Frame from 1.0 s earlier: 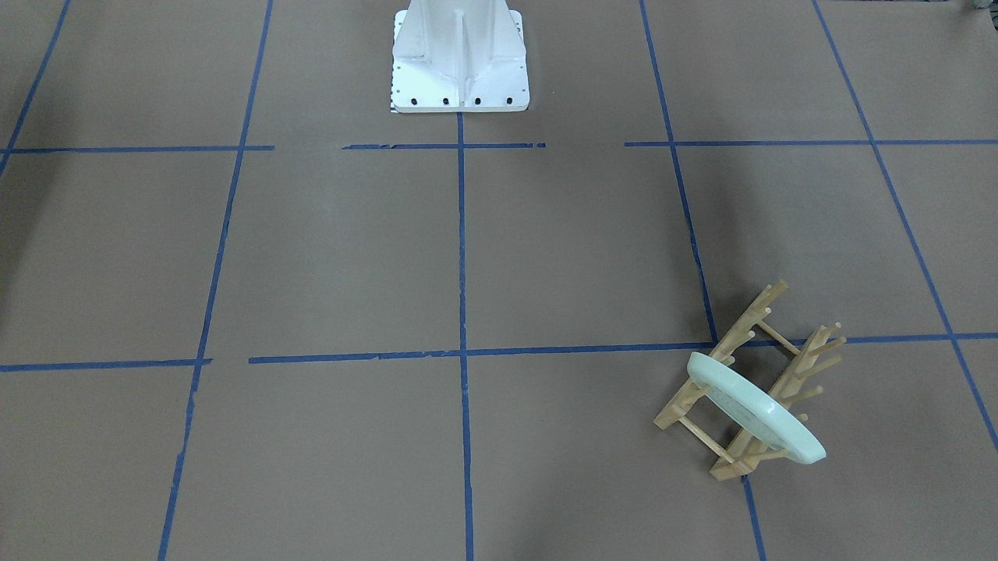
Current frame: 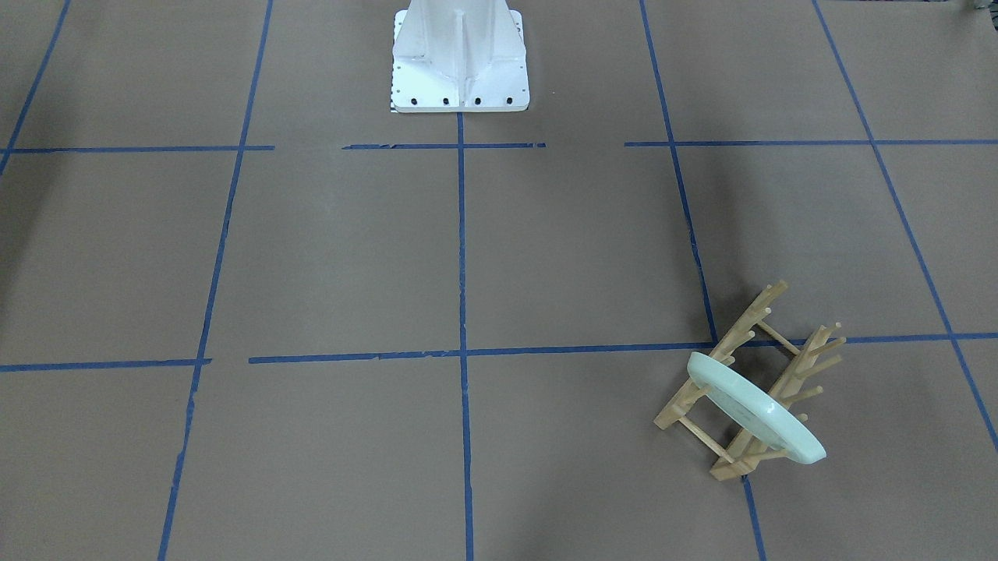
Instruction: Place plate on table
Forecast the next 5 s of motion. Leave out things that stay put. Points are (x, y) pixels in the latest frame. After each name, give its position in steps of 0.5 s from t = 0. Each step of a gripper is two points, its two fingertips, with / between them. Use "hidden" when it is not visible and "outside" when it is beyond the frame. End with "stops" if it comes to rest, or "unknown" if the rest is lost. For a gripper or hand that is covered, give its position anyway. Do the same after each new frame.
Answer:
pale green plate: (755, 408) (755, 408) (755, 408) (756, 410) (763, 417) (769, 424) (754, 407) (687, 335) (621, 263) (601, 237) (586, 226)
black robot gripper: outside outside outside (913, 360)/(904, 352) (865, 386)/(857, 378) (818, 412)/(811, 404) (760, 410)/(756, 402) (680, 342)/(680, 334) (600, 275)/(605, 266) (578, 245)/(579, 248) (563, 232)/(562, 241)

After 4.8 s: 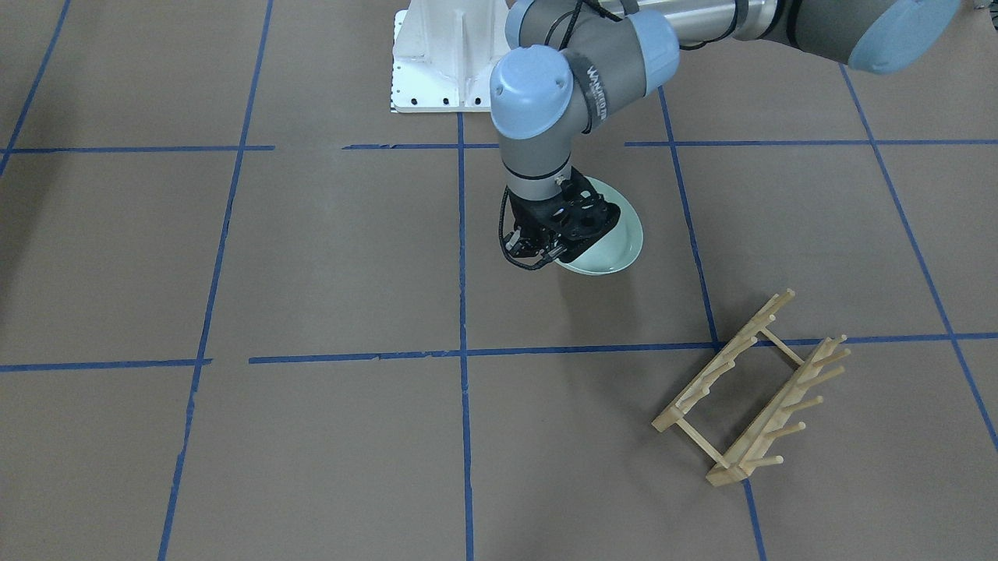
pale green plate: (594, 228) (578, 224) (572, 226) stops
black robot gripper: (572, 234)/(571, 243) (554, 230)/(553, 240) (602, 263)/(598, 266) (688, 315)/(678, 308) (733, 343)/(720, 330) outside outside outside outside outside outside

